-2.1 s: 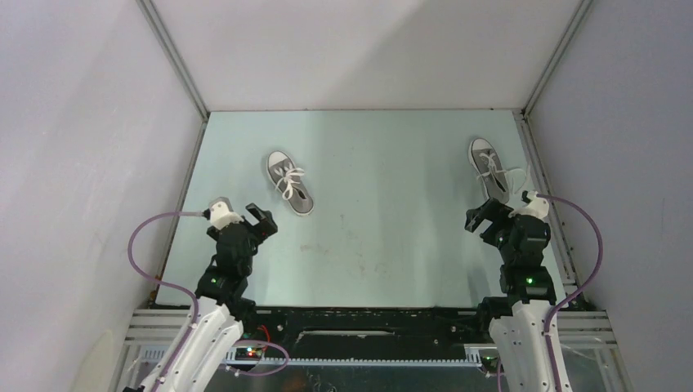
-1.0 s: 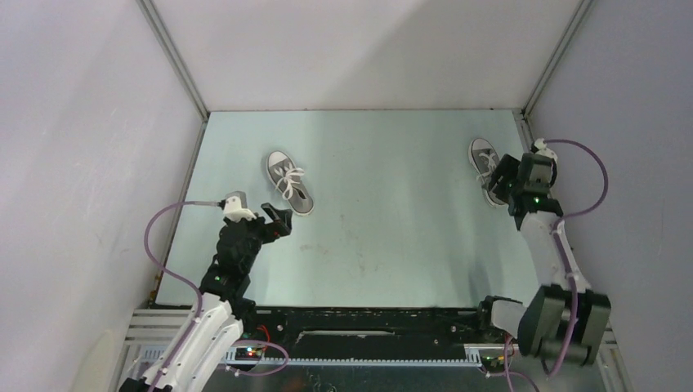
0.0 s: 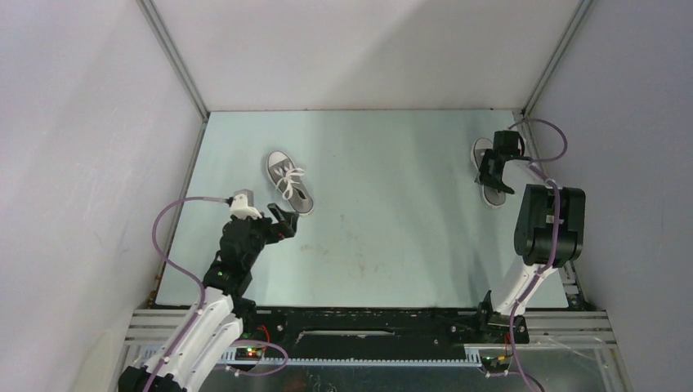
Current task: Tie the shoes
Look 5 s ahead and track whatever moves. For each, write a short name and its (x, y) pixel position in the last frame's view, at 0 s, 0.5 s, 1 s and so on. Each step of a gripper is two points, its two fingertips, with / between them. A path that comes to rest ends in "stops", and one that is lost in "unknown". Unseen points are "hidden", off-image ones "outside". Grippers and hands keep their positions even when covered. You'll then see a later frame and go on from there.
grey sneaker with white toe cap: (489, 172) (478, 174) (445, 173) (411, 169) (402, 160) (401, 160) (403, 175) (400, 198) (374, 221) stops
white shoelace: (499, 173) hidden hidden (401, 174) (394, 166) (396, 166) (394, 179) (388, 197) (363, 220) stops
robot's left gripper: (272, 218)/(296, 213) (276, 219)/(300, 214) (298, 217)/(320, 219) (340, 207)/(359, 220) (366, 193)/(382, 205) (377, 188)/(390, 197) (380, 195)/(380, 195) (360, 200)/(360, 200) (338, 224)/(338, 224) (337, 225)/(337, 225) (329, 223)/(329, 223)
robot's right gripper: (485, 183)/(504, 189) (485, 184)/(485, 184) (441, 168)/(441, 168) (409, 178)/(409, 178) (403, 168)/(403, 168) (401, 169)/(401, 169) (412, 174)/(412, 174) (392, 205)/(393, 204) (388, 212)/(409, 207) (401, 231)/(417, 227) (392, 230)/(410, 227)

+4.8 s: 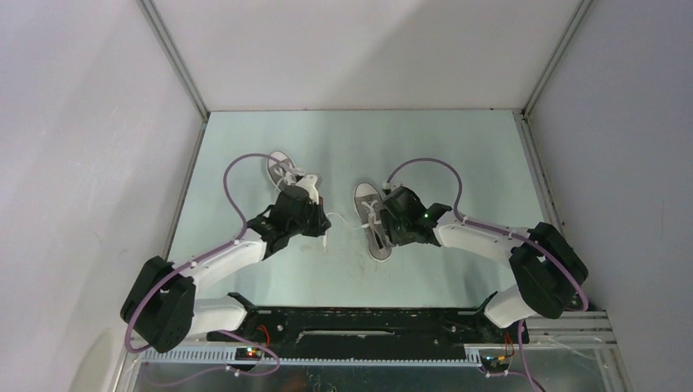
white shoelace: (362, 221) (364, 220) (365, 220) (377, 216) (386, 216) (386, 223) (386, 229) stops
robot's left gripper: (330, 224)/(330, 224) (329, 224)/(329, 224) (334, 224)/(334, 224) (359, 232)/(359, 232) (394, 222)/(394, 222) (366, 217)/(380, 218) (348, 215)/(358, 215) (352, 221)/(359, 221) (359, 253)/(368, 255) (360, 258)/(371, 263) (366, 261)/(374, 266)
robot's right gripper: (388, 240)/(403, 236) (412, 215)/(433, 214) (417, 208)/(426, 208) (425, 194)/(425, 194) (427, 197)/(427, 197) (414, 223)/(414, 223) (374, 247)/(375, 247) (383, 227)/(389, 225) (383, 229)/(391, 226) (370, 231)/(377, 225) (375, 228)/(375, 228)

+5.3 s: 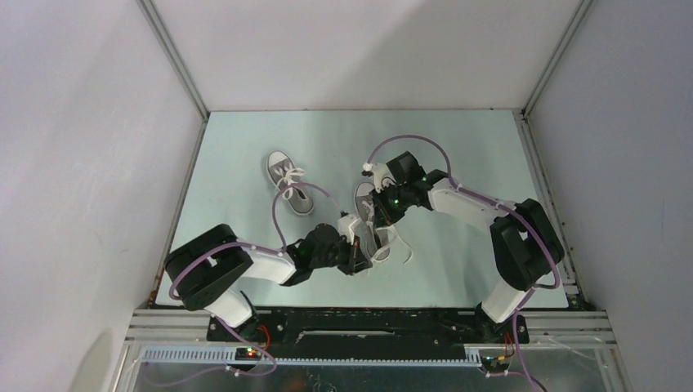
robot's left gripper: (372, 264)/(372, 264) (368, 235)/(368, 235) (364, 236)/(364, 236) (369, 230)/(369, 230) (371, 224)/(371, 224) (370, 225)/(370, 225) (365, 232)/(365, 232) (361, 237)/(361, 237) stops
robot's right gripper: (374, 226)/(374, 226) (371, 220)/(371, 220) (374, 218)/(374, 218) (370, 224)/(371, 224) (369, 230)/(372, 229) (386, 204)/(389, 203) (375, 213)/(380, 211) (370, 223)/(376, 221) (372, 217)/(377, 214) (371, 225)/(375, 222) (375, 227)/(375, 227)

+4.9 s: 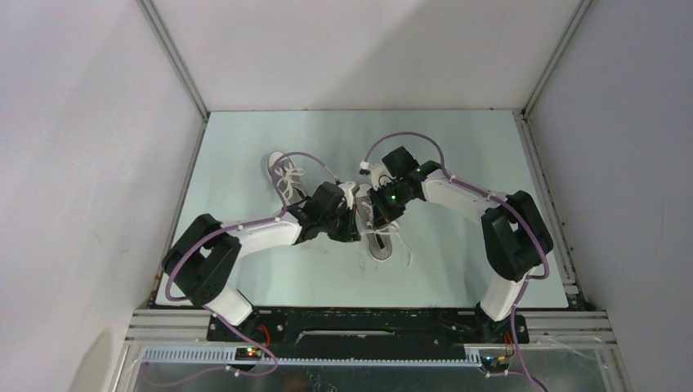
robot's right gripper: (375, 227)/(375, 227) (375, 227)/(375, 227) (369, 232)/(369, 232) (365, 238)/(367, 237) (365, 243)/(371, 240) (357, 250)/(365, 247) (364, 253)/(379, 247) (366, 245)/(375, 241) (358, 249)/(368, 244) (377, 224)/(381, 222) (369, 237)/(375, 233)

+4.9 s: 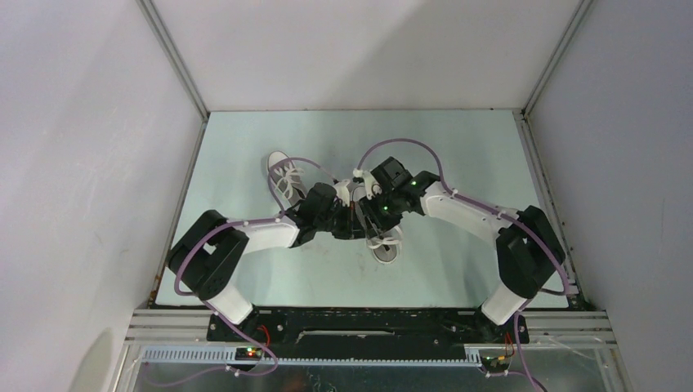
white shoelace: (381, 234) (381, 234) (380, 229) (379, 224) (378, 224) (379, 224) (378, 224) (374, 222) (370, 222) stops
robot's left gripper: (368, 235)/(368, 235) (367, 234)/(367, 234) (357, 233)/(361, 234) (354, 217)/(361, 219) (362, 208)/(369, 212) (368, 216)/(372, 218) (364, 208)/(364, 208) (349, 210)/(349, 210) (340, 205)/(340, 205) (335, 206)/(335, 206) (329, 207)/(329, 207)
robot's right gripper: (369, 236)/(375, 232) (374, 240)/(376, 239) (381, 226)/(381, 226) (381, 223)/(381, 223) (379, 220)/(379, 220) (378, 219)/(378, 219) (381, 213)/(392, 210) (402, 229)/(416, 226) (397, 236)/(413, 230) (399, 227)/(399, 227) (401, 209)/(417, 205)

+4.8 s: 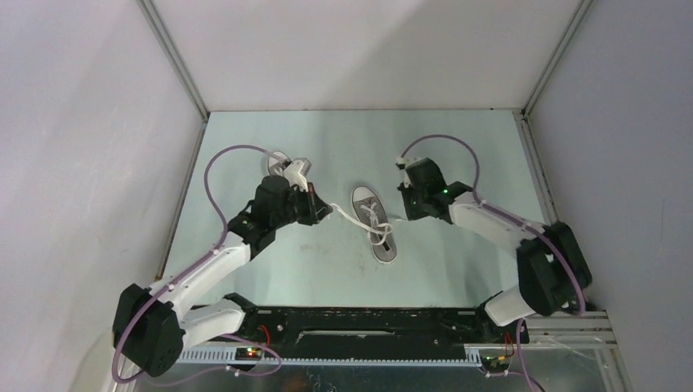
robot's left gripper: (331, 208)/(331, 208) (326, 211)/(326, 211) (323, 219)/(323, 219) (318, 211)/(318, 211) (298, 199)/(298, 199) (271, 235)/(271, 235) (296, 233)/(315, 233) (335, 213)/(351, 223) (341, 218)/(353, 226) (348, 223)/(348, 223) (347, 230)/(347, 230)
robot's right gripper: (408, 213)/(408, 212) (393, 207)/(412, 218) (386, 220)/(390, 224) (396, 196)/(396, 196) (418, 187)/(418, 187) (449, 216)/(449, 216) (429, 204)/(440, 206) (411, 220)/(425, 217) (413, 219)/(428, 216) (409, 223)/(422, 219) (405, 240)/(411, 238)

